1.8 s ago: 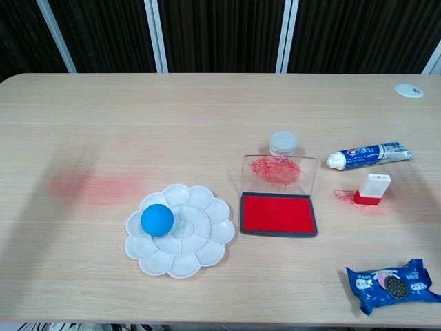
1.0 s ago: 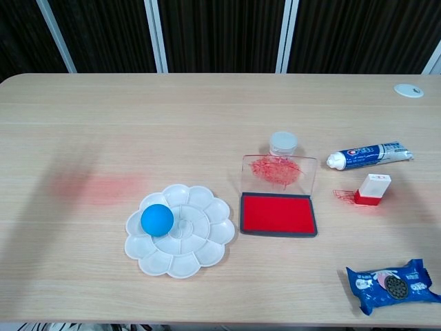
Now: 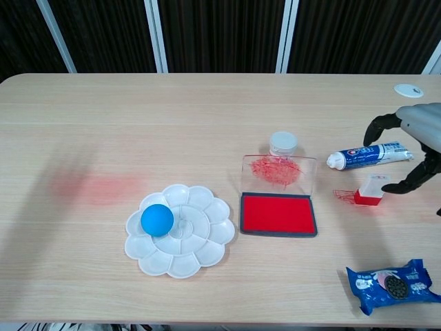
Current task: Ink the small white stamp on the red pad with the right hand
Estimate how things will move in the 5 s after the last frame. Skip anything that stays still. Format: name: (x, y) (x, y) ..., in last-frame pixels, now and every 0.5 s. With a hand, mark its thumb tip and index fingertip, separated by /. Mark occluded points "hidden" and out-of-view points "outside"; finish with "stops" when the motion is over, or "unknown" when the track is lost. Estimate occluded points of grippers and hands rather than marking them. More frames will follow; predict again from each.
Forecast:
small white stamp with red base: (372, 190) (372, 190) (372, 190) (373, 190) (372, 190) (373, 187) (366, 180) (329, 182) (289, 189) (280, 200) (278, 203)
right robot hand: (382, 188)/(366, 144) (377, 193)/(366, 162) (375, 195)/(367, 174) (374, 194)/(369, 178) (374, 192)/(369, 178) (374, 189)/(369, 174) (368, 183)/(363, 167) (331, 184)/(326, 167) (291, 192)/(286, 175) (280, 202)/(276, 186) (279, 206)/(274, 189)

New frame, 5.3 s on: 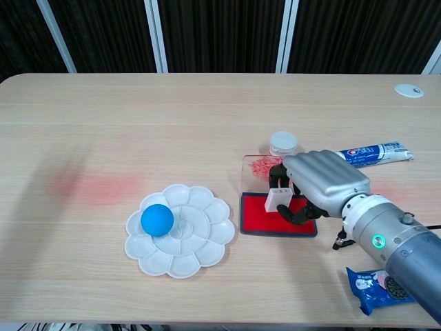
small white stamp with red base: (278, 205) (279, 198) (279, 197) (279, 200) (282, 192) (285, 193) (287, 202) (287, 200) (314, 170) (355, 176) (362, 182)
right robot hand: (279, 208)/(274, 191) (280, 200)/(274, 184) (280, 199)/(275, 183) (280, 201)/(275, 185) (283, 194)/(279, 178) (287, 195)/(282, 179) (289, 205)/(284, 189) (289, 202)/(284, 186) (316, 174)/(311, 157) (358, 179)/(353, 163) (365, 185)/(361, 169)

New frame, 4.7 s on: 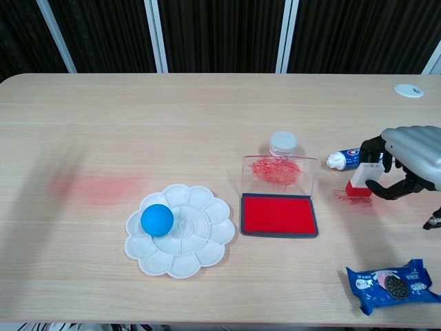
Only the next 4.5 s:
small white stamp with red base: (365, 180) (360, 184) (362, 189) (365, 190) (367, 192) (369, 193) stops
right robot hand: (367, 183)/(363, 167) (363, 187)/(360, 171) (365, 191)/(361, 175) (366, 193)/(363, 177) (368, 196)/(364, 179) (369, 198)/(365, 181) (371, 201)/(366, 182) (371, 209)/(357, 170) (373, 208)/(352, 144) (427, 166)/(413, 90)

